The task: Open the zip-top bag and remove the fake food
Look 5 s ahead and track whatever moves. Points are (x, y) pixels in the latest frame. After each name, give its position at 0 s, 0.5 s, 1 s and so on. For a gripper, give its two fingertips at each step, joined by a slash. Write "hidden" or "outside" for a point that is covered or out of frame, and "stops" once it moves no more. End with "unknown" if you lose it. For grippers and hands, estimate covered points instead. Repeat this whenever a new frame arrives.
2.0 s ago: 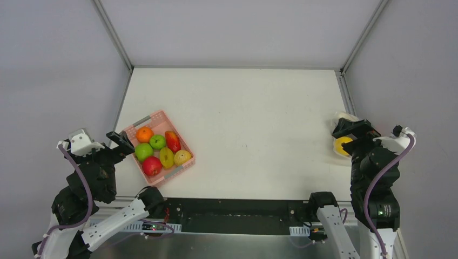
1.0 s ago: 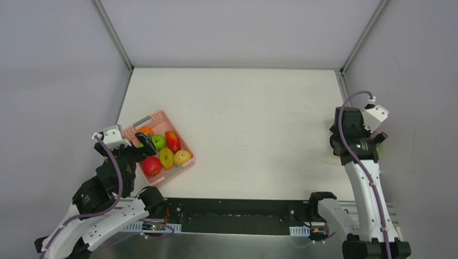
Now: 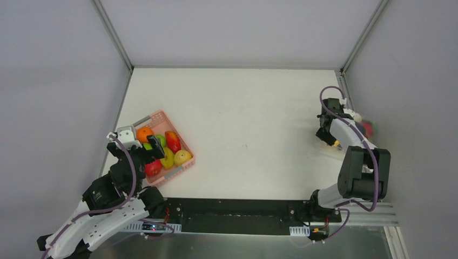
clear zip-top bag of fake food: (349, 137) (297, 138) (273, 135) (255, 134) (251, 125) (250, 121) (250, 120) stops
green fake pear: hidden (305, 150) (283, 146) (269, 144) (257, 135) (251, 133) (250, 132) stops
small white fake food slice: hidden (288, 144) (266, 142) (251, 141) (243, 130) (240, 125) (239, 125) (239, 124) (239, 122) stops
robot's left gripper: (133, 142)/(158, 138) (141, 141)/(166, 138) (158, 139)/(182, 139) (186, 140)/(208, 142) (202, 142)/(223, 141) (215, 142)/(234, 139) (221, 143)/(239, 139) (224, 146)/(241, 140) (230, 148)/(245, 141) (238, 148)/(244, 142) (244, 141)/(245, 139)
robot's right gripper: (324, 140)/(329, 143) (271, 136)/(271, 136) (224, 119)/(239, 121) (278, 130)/(291, 142) (259, 139)/(265, 147) (250, 138)/(255, 145) (247, 147)/(249, 150) (247, 148)/(248, 149) (246, 144)/(246, 144) (245, 139)/(245, 139) (246, 139)/(246, 139)

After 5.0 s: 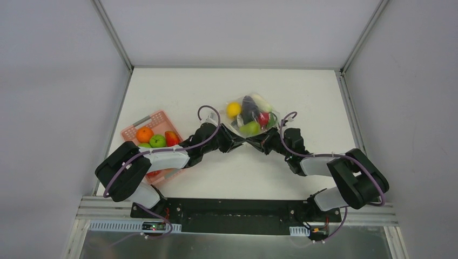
clear zip-top bag of fake food: (250, 117) (249, 119) (245, 119) (243, 119) (243, 123) (244, 126) (245, 127) (247, 130) (249, 132) (245, 133) (241, 133)
green fake pear: (250, 129) (251, 131) (242, 131) (240, 130) (245, 135) (248, 137) (250, 136) (256, 137) (262, 137) hidden hidden
small white fake food slice: (240, 120) (240, 123) (234, 120) (232, 118) hidden hidden (237, 132) (241, 133) (245, 135) hidden hidden
robot's left gripper: (244, 141)/(245, 139) (242, 139)/(243, 139) (226, 129)/(226, 128) (224, 124)/(225, 123) (234, 134)/(235, 134) (238, 137)/(239, 137) (236, 135)/(236, 135) (218, 129)/(219, 128) (209, 126)/(209, 126) (203, 128)/(205, 127) (183, 126)/(197, 120)
robot's right gripper: (246, 139)/(246, 139) (247, 140)/(247, 140) (265, 143)/(265, 143) (268, 146)/(270, 150) (248, 141)/(253, 146) (244, 142)/(248, 149) (245, 144)/(245, 144) (262, 141)/(262, 141) (268, 146)/(269, 148) (258, 133)/(273, 135) (229, 152)/(245, 142)

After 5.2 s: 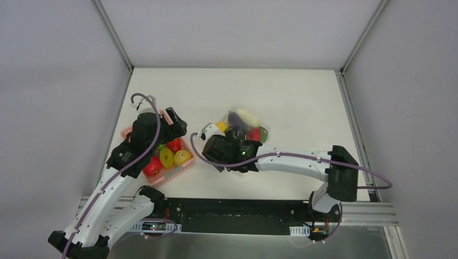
small white fake food slice: hidden (230, 142) hidden hidden hidden hidden hidden hidden (166, 134) hidden hidden
robot's left gripper: (168, 130)/(185, 123) (153, 142)/(172, 135) (179, 143)/(194, 137) (206, 144)/(216, 140) (216, 145)/(225, 141) (227, 142)/(232, 140) (227, 136)/(227, 136) (196, 136)/(196, 136) (151, 129)/(151, 129) (147, 122)/(161, 118) (168, 120)/(186, 117)
robot's right gripper: (220, 159)/(234, 146) (229, 155)/(231, 153) (232, 141)/(232, 141) (228, 129)/(228, 129) (228, 132)/(228, 132) (228, 133)/(228, 133) (237, 133)/(237, 133) (244, 132)/(244, 132) (247, 133)/(247, 133) stops

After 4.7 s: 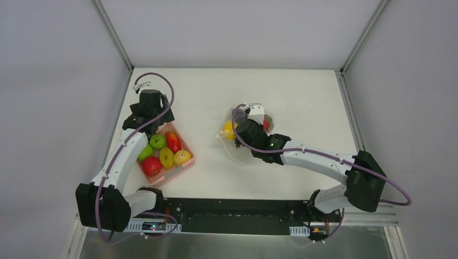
clear zip-top bag of fake food: (244, 133) (244, 133) (245, 131) (245, 131) (247, 131) (249, 130) stops
robot's left gripper: (149, 121)/(167, 115) (189, 128)/(206, 127) (221, 142)/(235, 143) (229, 145)/(242, 146) (230, 142)/(244, 142) (232, 141)/(247, 141) (236, 142)/(251, 142) (239, 144)/(254, 143) (238, 147)/(252, 146) (234, 142)/(244, 141) (236, 139)/(250, 137)
robot's right gripper: (248, 133)/(248, 133) (246, 132)/(246, 132) (239, 128)/(239, 128) (237, 131)/(241, 131) (256, 123)/(262, 125) (256, 120)/(268, 123) (267, 134)/(272, 136) (254, 142)/(257, 143) (257, 142)/(259, 142) (269, 126)/(277, 130) (271, 117)/(282, 123)

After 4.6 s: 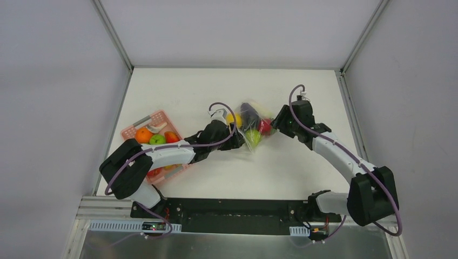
clear zip-top bag of fake food: (250, 127) (248, 127) (246, 127) (245, 127) stops
green fake pear: (252, 137) (249, 140) (246, 142) (244, 143) (243, 143) (242, 142) (241, 142) (241, 142) stops
robot's left gripper: (234, 142)/(244, 140) (237, 138)/(251, 136) (238, 139)/(251, 137) (234, 140)/(247, 137) (232, 144)/(241, 141) (231, 145)/(240, 143) (229, 146)/(237, 144) (228, 148)/(235, 146) (229, 148)/(236, 146) (230, 147)/(240, 144) (234, 148)/(244, 144)
robot's right gripper: (272, 124)/(281, 128) (269, 119)/(279, 125) (255, 125)/(266, 129) (256, 132)/(269, 137) (247, 144)/(258, 150) (244, 143)/(247, 145) (243, 144)/(243, 144) (240, 140)/(243, 142) (240, 143)/(240, 143) stops

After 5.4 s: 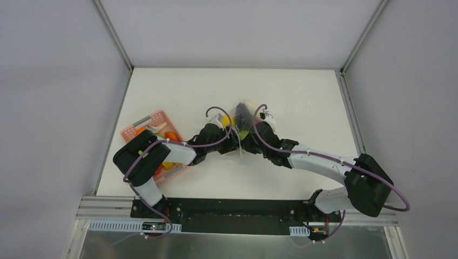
green fake pear: (243, 137) (244, 137) (244, 137) (242, 138) (227, 140) (189, 133) (167, 127) (162, 126) (162, 126) hidden (162, 126)
robot's left gripper: (238, 147)/(246, 143) (239, 144)/(249, 141) (244, 143)/(248, 141) (239, 142)/(244, 140) (226, 144)/(233, 143) (182, 135)/(190, 134) (156, 129)/(164, 125) (158, 128)/(169, 125) (153, 123)/(170, 118) (187, 132)/(205, 133) (225, 144)/(240, 151)
robot's right gripper: (240, 143)/(240, 143) (242, 141)/(242, 141) (241, 143)/(241, 143) (247, 141)/(247, 141) (257, 143)/(257, 143) (260, 142)/(260, 142) (262, 141)/(262, 141) (262, 141)/(262, 141) (262, 141)/(262, 141) (261, 139)/(261, 139) (258, 138)/(258, 138)

